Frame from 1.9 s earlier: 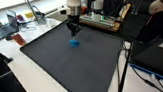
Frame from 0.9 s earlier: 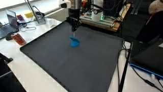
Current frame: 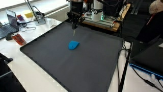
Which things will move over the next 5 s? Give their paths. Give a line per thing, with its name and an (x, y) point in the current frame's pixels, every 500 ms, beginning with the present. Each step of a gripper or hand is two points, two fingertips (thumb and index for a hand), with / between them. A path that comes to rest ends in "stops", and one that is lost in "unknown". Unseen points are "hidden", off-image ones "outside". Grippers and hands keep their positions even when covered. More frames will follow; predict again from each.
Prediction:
thin wooden stick: (74, 32) (73, 35) (72, 39) (73, 41) (75, 42) (75, 43) (74, 45) (73, 48) (71, 49) hidden hidden
gripper: (74, 27)/(75, 28) (72, 28)/(73, 29) (73, 35)/(75, 36) (74, 37)/(75, 38) (77, 38)/(78, 39) (79, 40)/(80, 41) (77, 44)/(78, 45) (76, 47)/(77, 48) (73, 48)/(74, 49) (70, 47)/(71, 48) (67, 45)/(69, 46)

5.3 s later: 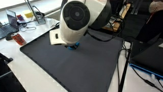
thin wooden stick: hidden hidden hidden (63, 45) (64, 44) (64, 43) (65, 41) (62, 38) (62, 39) (61, 40) (63, 41)
gripper: (66, 44)/(68, 45) (65, 44)/(66, 45) (63, 44)/(64, 44) (60, 43)/(61, 43) (61, 40)/(62, 41) (62, 40)/(63, 40) (62, 39)/(63, 39) (59, 35)/(60, 35) (58, 36)/(59, 36) (58, 37)/(59, 37) (59, 38)/(59, 37)

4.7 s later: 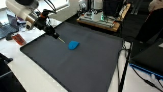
thin wooden stick: (61, 40) (63, 41) (65, 41) (66, 42) (67, 42) (68, 43) (69, 45) (70, 45) (72, 45) (73, 46) (74, 47)
gripper: (58, 37)/(58, 37) (60, 38)/(60, 38) (62, 39)/(62, 38) (64, 40)/(64, 39) (64, 40)/(64, 39) (66, 41)/(66, 40) (67, 42)/(67, 41) (68, 42)/(68, 42) (70, 41)/(71, 41) (72, 41)/(73, 41) (75, 43)/(76, 43)

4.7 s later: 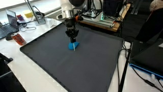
thin wooden stick: (74, 47) (74, 47) (75, 47) (75, 46) (75, 45) (74, 44) (75, 42) (74, 40) (73, 39) (72, 40) (72, 41)
gripper: (73, 42)/(74, 42) (74, 42)/(75, 43) (74, 42)/(75, 43) (75, 42)/(76, 42) (75, 40)/(76, 41) (74, 39)/(76, 40) (75, 38)/(76, 38) (74, 36)/(75, 36) (72, 35)/(73, 35) (72, 37)/(73, 37) (72, 39)/(73, 39)

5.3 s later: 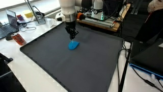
thin wooden stick: (73, 41) (72, 37) (72, 35) (71, 34) hidden hidden hidden hidden hidden (58, 43) (58, 43)
human hand: outside outside outside outside outside outside outside outside (159, 8)/(148, 17) (151, 6)/(141, 12) (144, 5)/(136, 9)
gripper: (72, 38)/(73, 38) (72, 34)/(73, 34) (72, 31)/(73, 31) (71, 30)/(72, 31) (70, 31)/(71, 31) (70, 33)/(71, 34) (69, 37)/(69, 38) (66, 39)/(67, 40) (61, 41)/(62, 42) (57, 41)/(58, 42) (55, 40)/(56, 41)

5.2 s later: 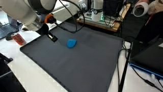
thin wooden stick: (58, 42) (59, 41) (58, 40) (56, 42) (55, 44) (57, 41) (60, 38) (64, 35) (67, 35) (71, 35) (72, 33)
human hand: (143, 6)/(134, 8) (136, 4)/(132, 7) (132, 4)/(130, 10) (133, 3)/(131, 7) outside outside outside outside outside outside outside
gripper: (55, 39)/(56, 40) (56, 38)/(57, 39) (54, 37)/(55, 38) (53, 39)/(54, 40) (52, 41)/(53, 41) (54, 38)/(55, 38) (58, 34)/(58, 34) (62, 31)/(62, 31) (66, 32)/(66, 32) (70, 31)/(71, 31) (72, 28)/(73, 28)

